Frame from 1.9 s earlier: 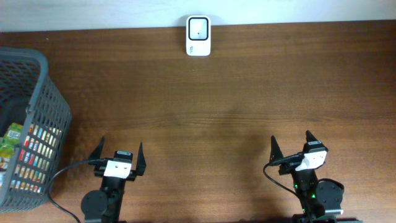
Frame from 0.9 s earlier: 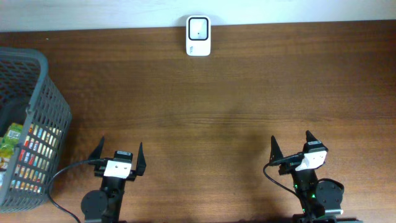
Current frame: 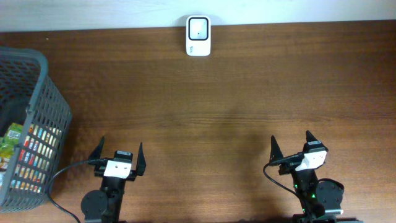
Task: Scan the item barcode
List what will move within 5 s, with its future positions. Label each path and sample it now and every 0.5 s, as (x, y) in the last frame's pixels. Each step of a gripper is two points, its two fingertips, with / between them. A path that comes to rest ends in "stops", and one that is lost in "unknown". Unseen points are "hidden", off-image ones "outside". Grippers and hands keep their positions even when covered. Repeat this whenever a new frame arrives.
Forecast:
green drink pouch: (10, 141) (10, 141) (10, 141) (10, 141) hidden hidden (10, 141) (10, 141) (77, 116) (162, 105) (188, 126)
left gripper: (103, 137)/(141, 142) (103, 137)/(141, 142) (102, 136)/(141, 141) (69, 82)/(129, 88) (53, 43)/(121, 51) outside outside (3, 136)/(19, 140) (70, 111)/(86, 115) (152, 88)/(171, 91) (130, 102)/(154, 106)

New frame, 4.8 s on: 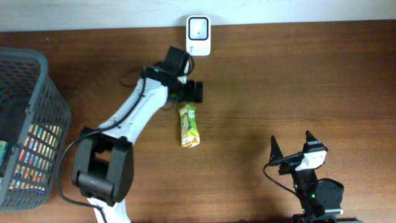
yellow snack bag: (32, 158) (32, 158) (33, 160) (79, 145) (125, 131) (161, 120) stops
teal tissue pack: (2, 151) hidden hidden hidden hidden (2, 151) hidden hidden hidden (20, 44) hidden
left gripper: (173, 90)/(199, 93) (64, 120)/(85, 124) (9, 138)/(24, 141) (44, 104)/(68, 108) (78, 70)/(112, 74) (98, 50)/(138, 54) (63, 83)/(92, 87) (28, 117)/(46, 121) (3, 120)/(14, 123) (80, 69)/(97, 73) (142, 78)/(168, 83)

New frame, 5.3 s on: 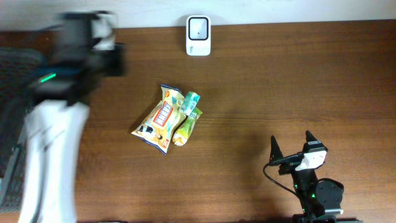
green drink pouch: (187, 126) (187, 126) (187, 126) (187, 126) (187, 126) (187, 126) (187, 126) (187, 126) (187, 126) (189, 126) (204, 128)
teal tissue pack: (190, 103) (186, 110) (186, 110) (186, 110) (186, 110) (186, 110) (186, 110) (187, 110) (187, 109) (187, 109) (190, 110)
orange tissue pack: hidden hidden hidden hidden (61, 42) hidden hidden (177, 107) stops
grey plastic basket: (28, 128) (28, 128) (28, 131) (27, 136) stops
left gripper: (77, 42)/(122, 46) outside outside outside (75, 56)/(94, 59) (163, 96)/(177, 100) (135, 81)/(150, 83) (106, 65)/(123, 66) stops
right gripper: (272, 136)/(308, 131) (272, 136)/(308, 131) (272, 136)/(308, 131) (272, 136)/(308, 131) (272, 136)/(308, 131) (271, 136)/(302, 129) (264, 132)/(274, 118) (257, 129)/(246, 107) (188, 133)/(192, 120) (183, 129)/(195, 125) (198, 131)/(211, 130)

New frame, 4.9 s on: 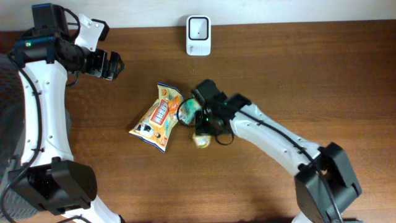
green drink pouch: (202, 128) (212, 129) (223, 129) (236, 121) (248, 105) (246, 107) (240, 110) (237, 113) (244, 111) (234, 115) (228, 113)
orange tissue pack: (176, 107) (180, 110) (183, 113) stops
right gripper: (196, 131)/(209, 131) (206, 131)/(220, 130) (215, 131)/(232, 128) (222, 123)/(237, 118) (218, 116)/(235, 108) (251, 111)/(257, 100) (236, 115)/(250, 109) (227, 118)/(246, 116) (237, 117)/(252, 116) (224, 134)/(240, 128) (222, 129)/(238, 124)

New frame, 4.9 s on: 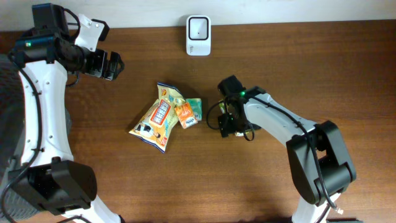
green drink pouch: (231, 117) (216, 96) (217, 49) (210, 10) (207, 10) (223, 18) (259, 48) (317, 112) (325, 114) stops
orange tissue pack: (186, 115) (186, 115) (186, 115) (186, 115) (186, 115) (186, 115) (186, 115) (186, 116) (186, 120) (189, 113) (195, 85)
right gripper: (224, 133)/(242, 129) (216, 111)/(225, 103) (218, 67)/(224, 59) (208, 22)/(217, 17) (203, 16)/(214, 13) (220, 26)/(230, 21) (259, 60)/(267, 53) (269, 110)/(279, 106) (203, 110)/(209, 101) (192, 117)/(199, 114) (200, 92)/(204, 85)

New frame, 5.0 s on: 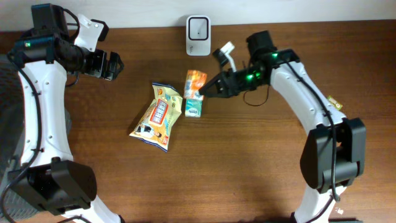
teal tissue pack: (194, 106) (194, 106) (194, 106) (194, 106) (194, 106) (194, 106) (194, 106) (193, 106) (212, 109) (226, 112) (227, 113)
orange tissue pack: (195, 85) (206, 80) hidden hidden hidden (264, 105) (286, 110) (292, 111) stops
right gripper: (200, 92)/(204, 85) (210, 87)/(214, 81) (204, 12)/(215, 10) (199, 18)/(211, 15) (194, 22)/(207, 19) (250, 89)/(255, 80) (288, 98)/(297, 100) (227, 103)/(232, 96) (216, 110)/(216, 97) (231, 112)/(230, 100) (226, 104)/(235, 101)

